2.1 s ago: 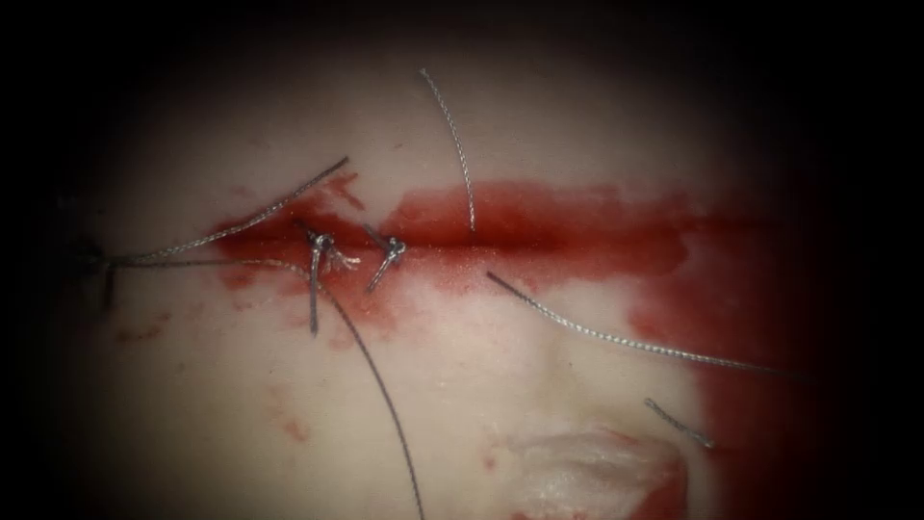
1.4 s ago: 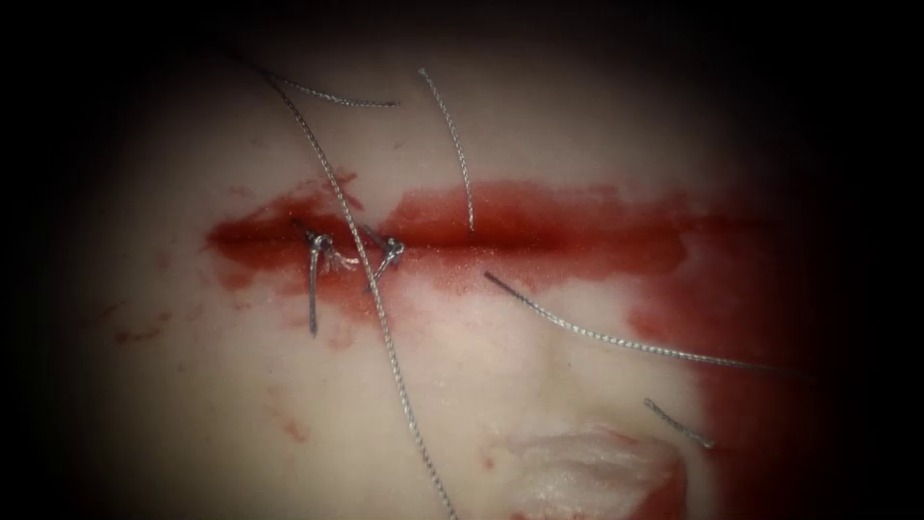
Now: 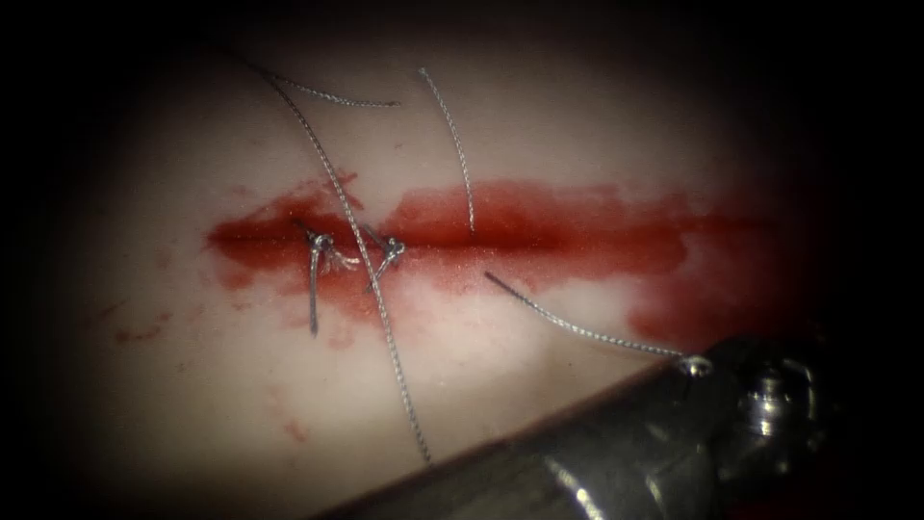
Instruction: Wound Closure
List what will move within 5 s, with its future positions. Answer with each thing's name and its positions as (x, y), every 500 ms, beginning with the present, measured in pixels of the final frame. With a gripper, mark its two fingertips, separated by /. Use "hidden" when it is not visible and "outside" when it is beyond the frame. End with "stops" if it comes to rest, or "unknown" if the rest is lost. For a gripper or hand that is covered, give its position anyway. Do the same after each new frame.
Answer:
grey braided suture thread: (448, 296) (448, 296) (448, 296) (448, 296) (452, 303) (441, 310) (426, 277) (394, 271) (368, 315) stops
left gripper: (837, 325)/(845, 339) (881, 354)/(895, 390) (837, 339)/(863, 387) (855, 367)/(871, 394) (858, 412)/(863, 422) (629, 333)/(637, 345) (306, 206)/(310, 228) (166, 130)/(172, 150) outside (105, 441)/(113, 498) (178, 441)/(202, 512)

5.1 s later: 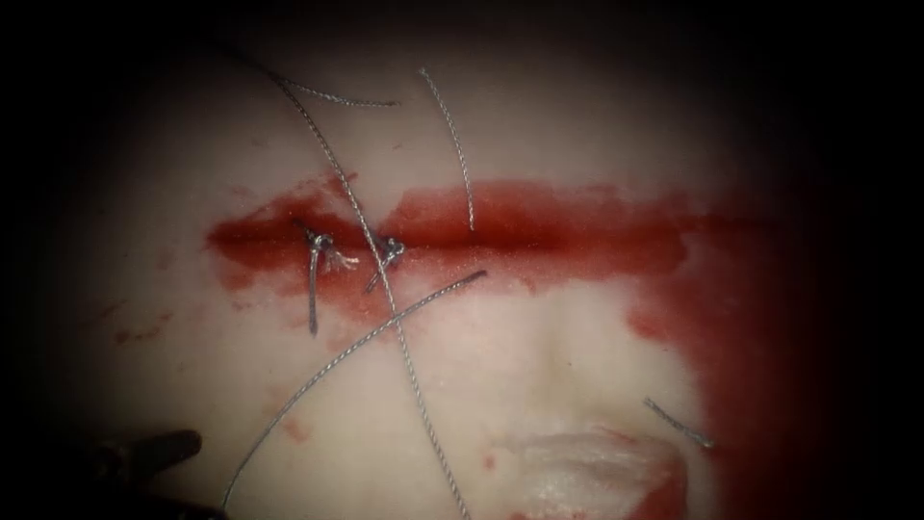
grey braided suture thread: (368, 315) (368, 315) (378, 312) (394, 307) (408, 286) (419, 264) (403, 263) (400, 270) (390, 277) (390, 270) (386, 259)
left gripper: (196, 441)/(224, 516) outside outside (260, 318)/(263, 329) (272, 241)/(275, 260) (268, 151)/(273, 179) (182, 124)/(187, 153) (179, 143)/(185, 172) (199, 212)/(201, 225) (209, 205)/(211, 217) (193, 181)/(213, 221)
right gripper: outside outside outside (801, 205)/(803, 215) (666, 143)/(668, 154) (561, 130)/(562, 141) (551, 177)/(552, 190) (592, 208)/(592, 220) (697, 256)/(710, 313) (537, 351)/(560, 441) (517, 338)/(523, 366)

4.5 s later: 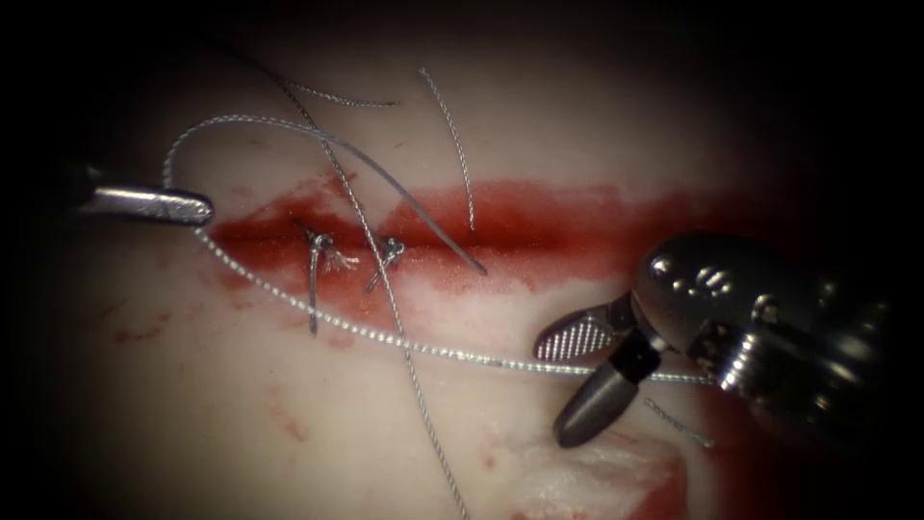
grey braided suture thread: (390, 270) (386, 259) (384, 244) (389, 240) (387, 243) (397, 246) (393, 296) (401, 286) (408, 276) (402, 273) (386, 274)
left gripper: (209, 205)/(211, 217) (193, 181)/(213, 221) (269, 286)/(277, 308) (342, 294)/(347, 304) (374, 244)/(380, 254) (397, 287)/(400, 296) (238, 363)/(237, 384) (247, 323)/(248, 342) (256, 284)/(260, 300) (271, 291)/(275, 305) (289, 329)/(292, 342)
right gripper: (537, 351)/(560, 441) (517, 338)/(523, 366) (486, 313)/(489, 328) (479, 307)/(481, 321) (468, 318)/(471, 331) (453, 331)/(456, 344) (533, 97)/(534, 107) (423, 140)/(423, 151) (313, 182)/(313, 195) (242, 177)/(242, 190) (198, 140)/(198, 152)

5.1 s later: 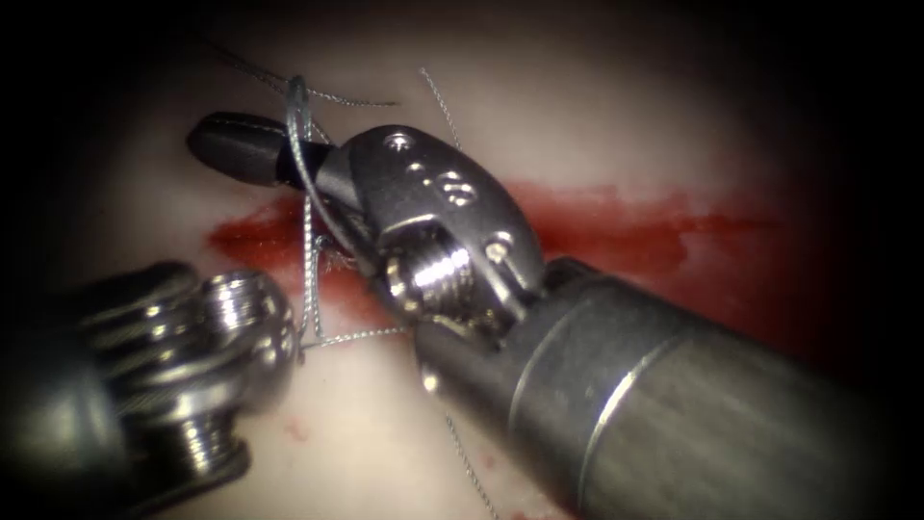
grey braided suture thread: (383, 274) (411, 282) (409, 257) (414, 256) (421, 259) (430, 263) (433, 262) (437, 260) (432, 260) stops
left gripper: (293, 337)/(296, 350) (204, 225)/(204, 246) (218, 134)/(219, 162) (270, 107)/(270, 136) (294, 125)/(292, 152) (329, 142)/(323, 163) (349, 185)/(341, 204) (369, 228)/(359, 245) (373, 228)/(361, 244) (381, 247)/(371, 264) (374, 272)/(368, 292)
right gripper: (189, 133)/(189, 144) (313, 129)/(305, 159) (354, 144)/(337, 218) (367, 182)/(358, 256) (363, 234)/(360, 273) (351, 274)/(352, 292) (350, 190)/(350, 204) (348, 105)/(348, 116) (324, 90)/(328, 107) (320, 77)/(327, 98) (396, 82)/(398, 92)

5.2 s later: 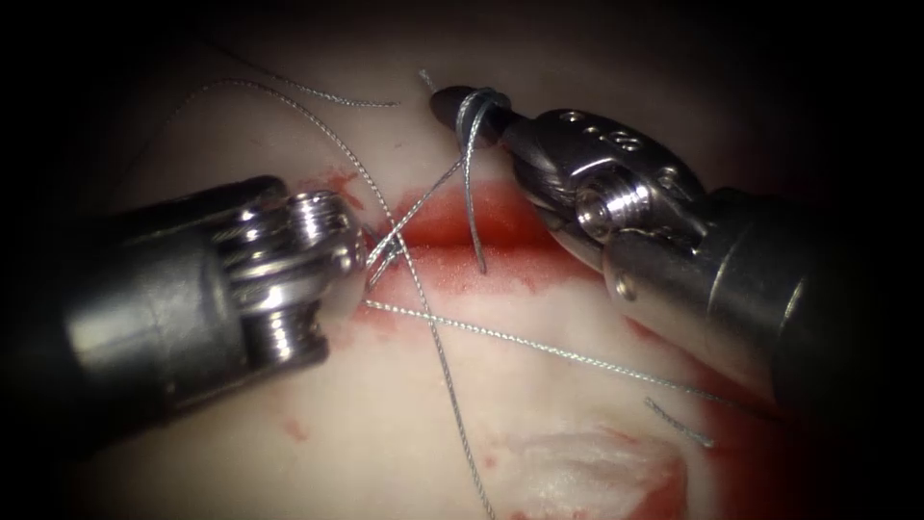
grey braided suture thread: (429, 267) (433, 267) (435, 269) (436, 272) (436, 273) (436, 272) (436, 269) (443, 267) (447, 270) (448, 279) (455, 285)
curved suture needle: hidden hidden hidden hidden hidden hidden (94, 228) (104, 215) (115, 199) stops
left gripper: (365, 277)/(361, 298) (378, 282)/(371, 303) (389, 282)/(384, 305) (396, 284)/(393, 309) (400, 286)/(396, 312) (385, 239)/(378, 263) (348, 122)/(334, 141) (363, 75)/(345, 87) (367, 98)/(347, 109) (371, 108)/(351, 120) (377, 79)/(357, 87)
right gripper: (432, 97)/(433, 107) (437, 123)/(436, 131) (456, 105)/(422, 128) (448, 104)/(422, 122) (433, 106)/(430, 114) (441, 110)/(439, 119) (458, 137)/(456, 147) (503, 182)/(504, 193) (533, 252)/(537, 268) (550, 308)/(557, 325) (563, 400)/(573, 416)

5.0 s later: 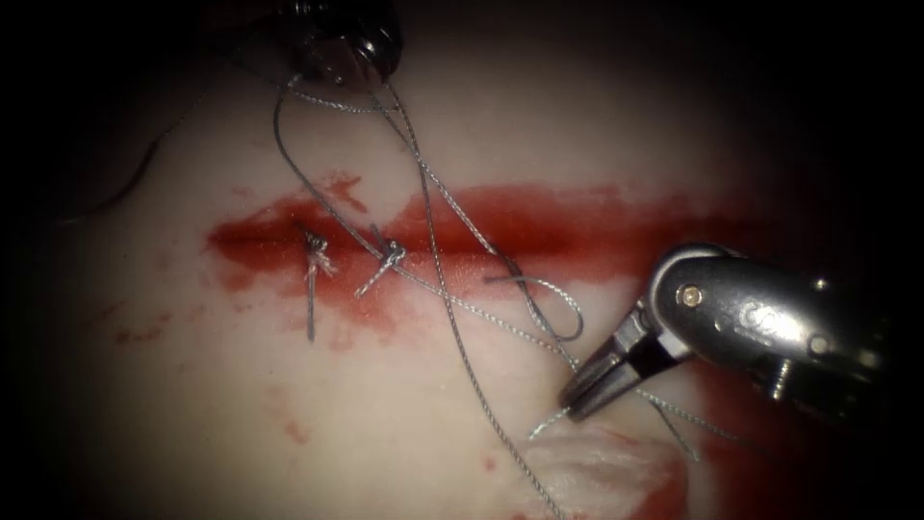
grey braided suture thread: (455, 285) (459, 274) (468, 273) (477, 271) (487, 270) (493, 272) (494, 273) (476, 271) (462, 273) (462, 279) (462, 285)
curved suture needle: (118, 194) (167, 147) hidden hidden hidden hidden hidden hidden hidden hidden hidden
left gripper: (377, 79)/(357, 87) (387, 4)/(368, 7) outside outside outside outside outside outside outside outside outside
right gripper: (563, 400)/(573, 416) (575, 472)/(586, 485) (590, 489)/(602, 498) (606, 506)/(617, 510) (615, 518)/(627, 518) (607, 518)/(619, 518) (604, 518)/(616, 518) (596, 518)/(606, 518) (570, 481)/(577, 482) (517, 382)/(522, 388) (465, 284)/(467, 294)

